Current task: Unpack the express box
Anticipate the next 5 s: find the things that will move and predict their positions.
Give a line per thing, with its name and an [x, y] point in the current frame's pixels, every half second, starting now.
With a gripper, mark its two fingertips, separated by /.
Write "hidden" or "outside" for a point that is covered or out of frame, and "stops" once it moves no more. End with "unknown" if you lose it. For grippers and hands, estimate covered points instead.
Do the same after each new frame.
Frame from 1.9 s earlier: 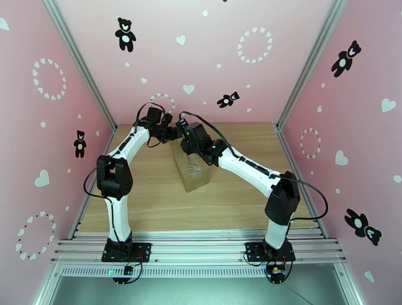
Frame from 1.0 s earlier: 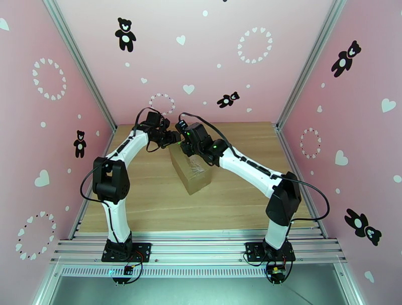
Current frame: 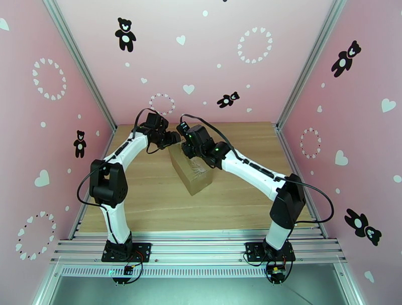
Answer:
right gripper: [185, 150]/[188, 149] [185, 150]/[188, 149] [185, 151]/[188, 150] [186, 153]/[189, 152] [186, 154]/[189, 153] [188, 156]/[191, 155] [190, 158]/[193, 156] [191, 159]/[194, 158] stops

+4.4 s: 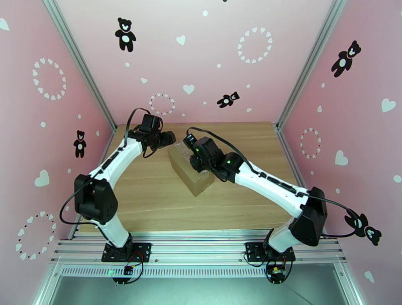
left gripper: [175, 142]/[173, 143] [178, 144]/[177, 145] [182, 147]/[180, 148] stops

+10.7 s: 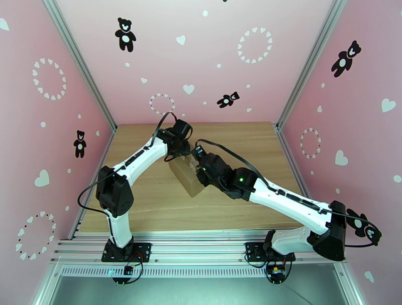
yellow utility knife: [200, 168] [201, 169] [202, 169] [203, 170] [203, 170] [204, 171] [205, 172] [205, 173] [205, 174] stops
right gripper: [199, 171]/[202, 170] [200, 172]/[203, 171] [201, 173]/[204, 171] [202, 173]/[205, 172] [203, 173]/[206, 172] [203, 174]/[207, 173] [204, 175]/[207, 173] [204, 176]/[207, 174] [205, 177]/[208, 175] [206, 179]/[209, 177] [206, 180]/[209, 178]

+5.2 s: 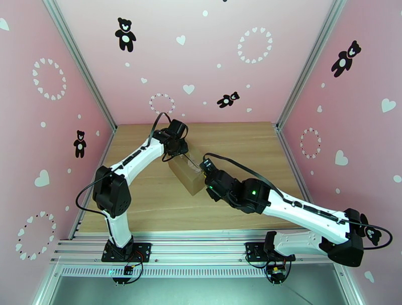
yellow utility knife: [207, 176] [206, 175] [206, 175] [206, 173] [204, 167] hidden hidden hidden hidden hidden hidden
left gripper: [185, 151]/[183, 152] [184, 150]/[182, 151] [182, 150]/[181, 151] [181, 150]/[179, 151] [179, 151]/[177, 152] [169, 153]/[167, 154] [158, 155]/[156, 156] [158, 155]/[156, 157] [158, 156]/[156, 157] [158, 158]/[156, 159] [159, 160]/[157, 161]
right gripper: [207, 181]/[210, 179] [207, 180]/[210, 178] [207, 178]/[210, 177] [207, 176]/[210, 175] [204, 171]/[207, 169] [212, 156]/[215, 155] [220, 143]/[224, 142] [220, 145]/[223, 144] [220, 147]/[223, 146] [218, 147]/[224, 144] [217, 146]/[225, 143]

